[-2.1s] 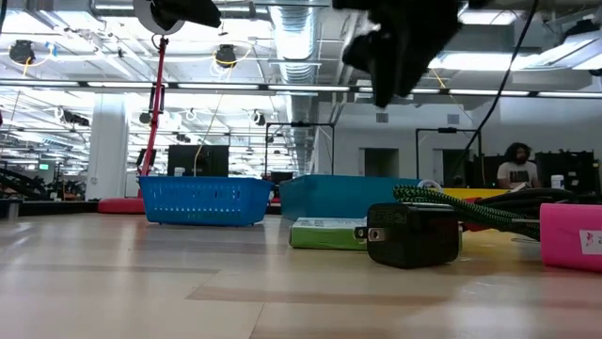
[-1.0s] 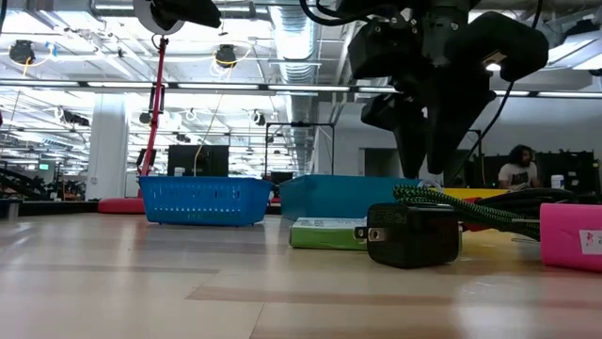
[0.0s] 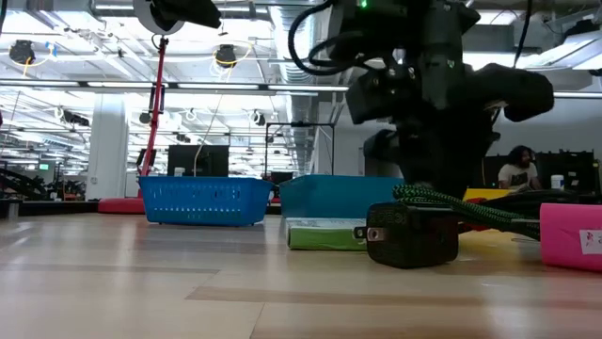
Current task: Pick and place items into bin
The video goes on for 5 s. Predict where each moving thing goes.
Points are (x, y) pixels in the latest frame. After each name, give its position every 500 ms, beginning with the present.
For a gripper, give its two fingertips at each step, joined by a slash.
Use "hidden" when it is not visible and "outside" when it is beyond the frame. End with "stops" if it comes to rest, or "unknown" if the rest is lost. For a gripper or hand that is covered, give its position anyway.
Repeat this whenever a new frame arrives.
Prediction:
white coiled cable: (417, 207) (420, 205) (403, 186) hidden hidden hidden hidden hidden hidden hidden hidden
black cable with red tie: (510, 210) (510, 210) (510, 210) (510, 210) (510, 210) (510, 210) (510, 210) (510, 210) (510, 210) (509, 211) (493, 196)
robot's right gripper: (447, 216)/(427, 218) (448, 213)/(442, 213) (442, 180)/(438, 180) (380, 124)/(378, 124) (379, 134)/(378, 132) (392, 129)/(392, 133) (416, 117)/(416, 123) (414, 117)/(422, 125) (450, 175)/(466, 175) (481, 210)/(498, 202) (485, 214)/(488, 212)

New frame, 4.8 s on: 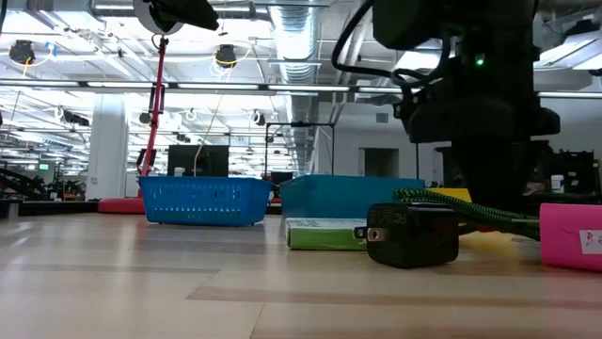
black cable with red tie: (508, 213) (470, 171) (381, 113) (365, 128) hidden hidden hidden hidden hidden hidden hidden
pink wall charger: (579, 237) (579, 237) (579, 237) (579, 237) (579, 237) (579, 237) (579, 237) (579, 236) (576, 232) (570, 236) (557, 237)
robot's right gripper: (489, 223)/(503, 216) (453, 171)/(457, 170) (378, 114)/(380, 114) (362, 129)/(368, 128) (357, 132)/(367, 128) (404, 129)/(409, 128) (491, 92)/(495, 107) (555, 105)/(552, 129) outside/(588, 210) (581, 207)/(565, 208) outside/(588, 267)

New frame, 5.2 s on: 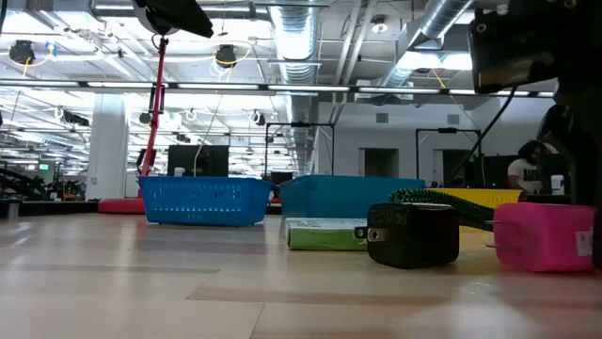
pink wall charger: (550, 237) (550, 237) (550, 237) (550, 237) (550, 237) (550, 237) (550, 237) (550, 237) (551, 237) (559, 238) (578, 241)
robot's right gripper: outside/(589, 257) outside outside outside/(563, 175) (551, 180)/(495, 172) (561, 188)/(498, 179) (563, 195)/(498, 186) (564, 194)/(498, 185) outside/(532, 236) (597, 261)/(522, 237) outside/(569, 250)

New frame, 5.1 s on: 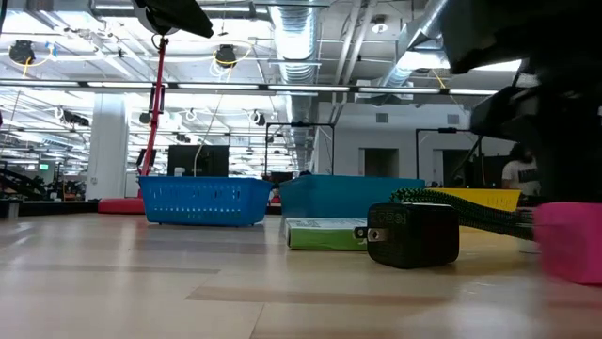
pink wall charger: (581, 242) (535, 187) (485, 145) (431, 155) (437, 163) hidden hidden hidden hidden hidden hidden
robot's right gripper: outside/(598, 254) outside (479, 154)/(468, 145) (434, 161)/(432, 153) (441, 168)/(442, 160) (441, 167)/(442, 159) (447, 120)/(443, 116) (435, 27)/(417, 40) (456, 125)/(426, 127) (448, 168)/(403, 167) (446, 186)/(397, 181)

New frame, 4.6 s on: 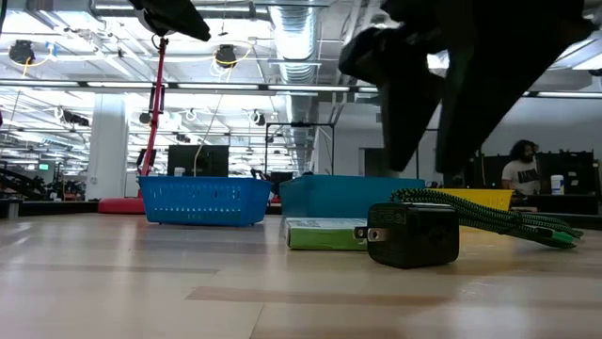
black wall charger: (412, 235) (412, 235) (412, 235) (429, 236) (464, 236) (465, 236) (466, 237) (470, 216) (466, 128) (391, 106) (416, 139)
green braided cable: (485, 218) (485, 218) (485, 218) (493, 224) (508, 236) (508, 236) (509, 237) (511, 240) stops
robot's right gripper: (447, 168)/(401, 167) (437, 181)/(390, 176) (430, 185)/(381, 179) (427, 200)/(378, 191) (439, 224)/(384, 213) (459, 227)/(405, 215) (481, 229)/(425, 217) (473, 222)/(443, 216) (463, 125)/(442, 121) (385, 104)/(381, 98) (398, 137)/(399, 131)

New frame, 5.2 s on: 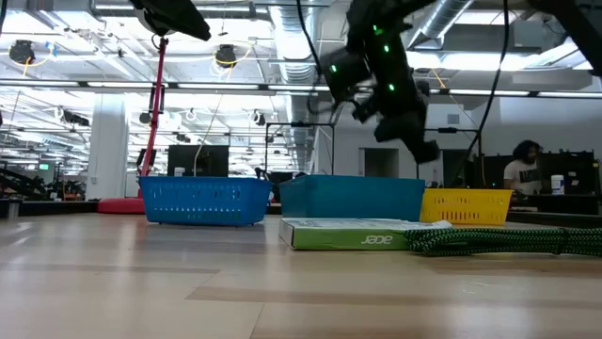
black wall charger: (426, 153) (444, 181) hidden hidden hidden hidden hidden hidden hidden hidden hidden
robot's right gripper: (419, 154)/(421, 147) (448, 172)/(448, 161) (446, 168)/(444, 153) (435, 92)/(432, 88) (463, 76)/(461, 82) (472, 81)/(469, 87) (500, 132)/(489, 137) (540, 140)/(519, 151) (549, 184)/(525, 191) (577, 240)/(546, 239) (558, 258)/(539, 255)

